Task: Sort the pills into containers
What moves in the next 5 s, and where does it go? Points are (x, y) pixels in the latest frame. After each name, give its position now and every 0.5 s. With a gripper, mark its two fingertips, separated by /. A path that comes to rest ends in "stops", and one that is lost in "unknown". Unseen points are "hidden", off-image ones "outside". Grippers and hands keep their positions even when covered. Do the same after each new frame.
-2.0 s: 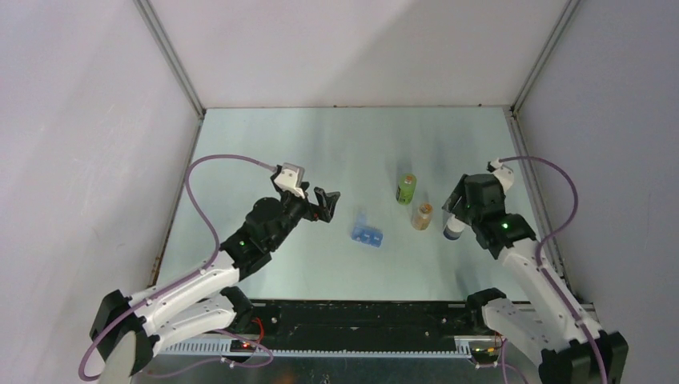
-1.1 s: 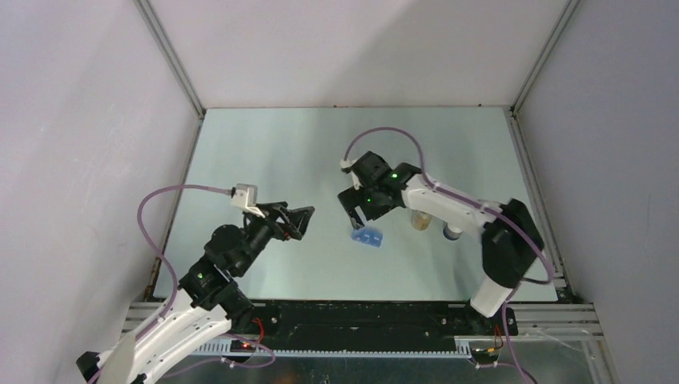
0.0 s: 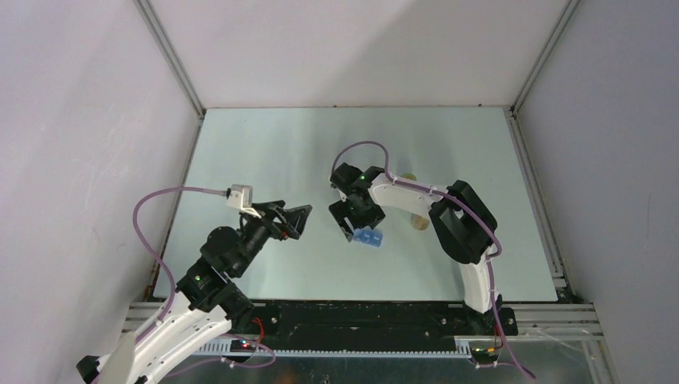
blue pill organizer: (367, 236) (368, 236) (369, 238) (369, 238) (367, 239) (366, 239) (364, 240) (356, 234) (344, 223) (337, 217) (333, 217)
robot's left gripper: (285, 200)/(310, 204) (283, 200)/(308, 204) (282, 201)/(307, 205) (282, 204)/(307, 208) (282, 205)/(306, 209) (282, 207)/(306, 210) (292, 221)/(313, 221) (308, 238)/(326, 237) (321, 235)/(335, 231) (327, 229)/(335, 225) (328, 226)/(334, 224)
robot's right gripper: (350, 239)/(371, 227) (354, 239)/(378, 232) (353, 240)/(379, 234) (352, 236)/(377, 229) (351, 243)/(374, 234) (355, 238)/(371, 234) (356, 237)/(370, 234) (351, 232)/(364, 230) (338, 219)/(350, 220) (331, 213)/(343, 215) (327, 213)/(338, 216)

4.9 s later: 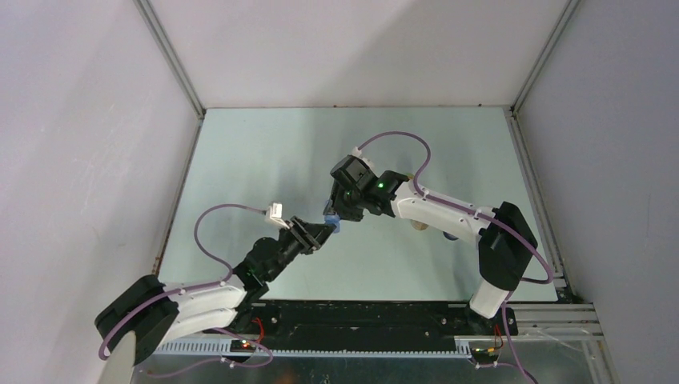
blue pill organizer: (333, 217) (332, 217) (332, 212) (333, 199) (333, 191) (335, 191) (336, 192) (336, 192) (337, 186) stops
robot's left gripper: (328, 226)/(334, 224) (330, 225)/(333, 224) (330, 219)/(333, 218) (332, 210)/(333, 209) (333, 203)/(332, 200) (335, 203)/(334, 200) stops
robot's right gripper: (327, 213)/(339, 216) (323, 212)/(341, 217) (325, 203)/(352, 209) (375, 194)/(382, 197) (362, 189)/(379, 196) (353, 174)/(365, 181) (352, 173)/(363, 180) (373, 171)/(381, 180) (362, 174)/(371, 182) (352, 171)/(360, 178) (346, 170)/(354, 177)

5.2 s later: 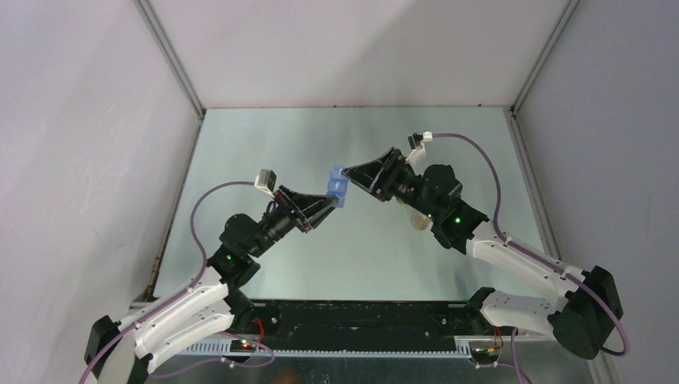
blue pill organizer: (337, 187) (337, 187) (338, 187) (339, 188) (339, 189) (340, 190) (346, 200) (356, 219) (356, 226) (352, 228) (348, 230)
robot's left gripper: (338, 199)/(336, 196) (338, 198)/(337, 196) (339, 200)/(338, 197) (339, 200)/(338, 198) (339, 201)/(339, 198) (339, 201)/(339, 199) (341, 205)/(342, 202) (352, 229)/(354, 226) (355, 237)/(362, 228) (346, 238)/(355, 223) (331, 238)/(349, 225)
robot's right gripper: (343, 171)/(351, 178) (340, 171)/(345, 175) (338, 171)/(343, 175) (335, 172)/(340, 175) (336, 173)/(339, 175) (335, 171)/(344, 179) (363, 168)/(377, 177) (391, 178)/(408, 190) (393, 178)/(410, 189) (399, 188)/(416, 199) (412, 193)/(430, 205)

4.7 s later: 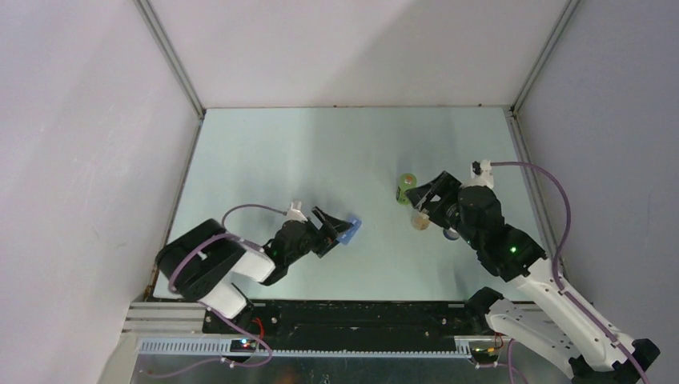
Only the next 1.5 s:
robot's left gripper: (339, 239)/(351, 224) (313, 241)/(335, 229) (275, 207)/(304, 200) (203, 203)/(235, 193)
robot's right gripper: (407, 191)/(425, 203) (418, 197)/(438, 208) (457, 197)/(487, 212) (527, 191)/(563, 212)

